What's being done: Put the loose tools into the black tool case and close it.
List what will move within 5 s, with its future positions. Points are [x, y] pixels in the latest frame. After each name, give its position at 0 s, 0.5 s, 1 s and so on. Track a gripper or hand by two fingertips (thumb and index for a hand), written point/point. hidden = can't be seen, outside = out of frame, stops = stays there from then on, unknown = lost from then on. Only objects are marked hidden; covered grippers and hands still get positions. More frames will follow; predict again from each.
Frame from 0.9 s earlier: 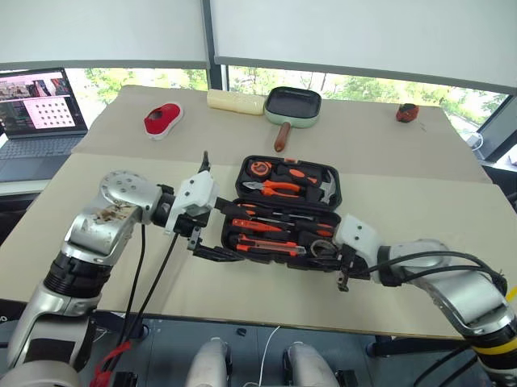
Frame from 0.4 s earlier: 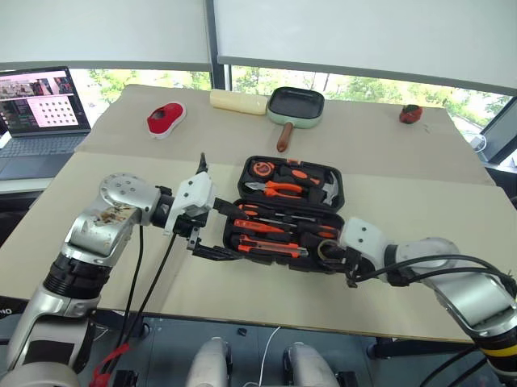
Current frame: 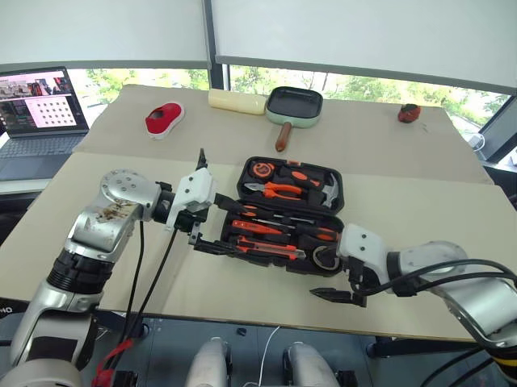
black tool case: [285, 216] [288, 217] [286, 218] [284, 241] [285, 243] [285, 243] [283, 241] [285, 225] [283, 223] [275, 263] [276, 265]
black tape roll: [326, 258] [328, 259] [328, 259] [331, 287] [331, 287] [331, 287] [331, 287] [331, 277] [326, 279] [322, 291] hidden
left gripper: [246, 210]/[238, 251] [210, 208]/[213, 218] [221, 219]/[222, 225] [217, 250]/[217, 255] [202, 206]/[213, 217] [230, 208]/[233, 214] [237, 206]/[236, 210] [235, 193]/[234, 197] [225, 194]/[227, 200] [188, 211]/[205, 229] [178, 201]/[189, 221]
right gripper: [317, 255]/[309, 291] [368, 222]/[359, 231] [350, 234]/[348, 240] [349, 261]/[350, 267] [376, 231]/[362, 244] [343, 217]/[339, 223] [334, 210]/[334, 214] [341, 199]/[341, 203] [344, 203]/[343, 207] [348, 272]/[347, 289] [347, 326]/[345, 334]
human hand: outside outside outside outside outside outside outside [0, 167]/[4, 158] [0, 169]/[5, 161] [1, 173]/[8, 165] [3, 174]/[17, 164]

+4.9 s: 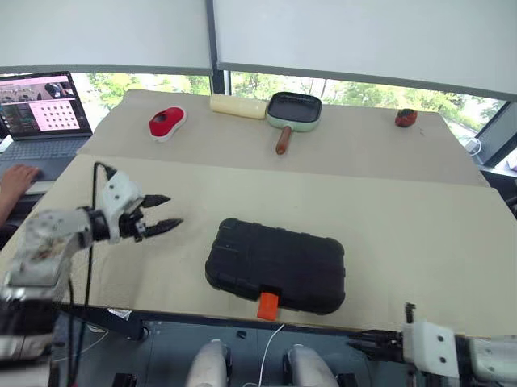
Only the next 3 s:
black tool case: [275, 266] [280, 260] [284, 255] [282, 255] [280, 255] [277, 253] [274, 252]
left gripper: [171, 198]/[183, 220] [206, 211]/[212, 224] [242, 224]/[242, 227] [264, 238]/[263, 242] [270, 242]/[269, 246] [275, 240]/[273, 244] [274, 239]/[272, 244]
right gripper: [348, 335]/[346, 343] [344, 289]/[342, 295] [339, 244]/[339, 247] [328, 274]/[328, 277] [317, 276]/[316, 280] [311, 268]/[311, 272] [314, 261]/[314, 265]
human hand: [3, 175]/[18, 164] [2, 171]/[13, 162] [0, 167]/[8, 159] [0, 174]/[15, 166] [0, 177]/[11, 169] [0, 175]/[7, 167] [0, 175]/[2, 167]

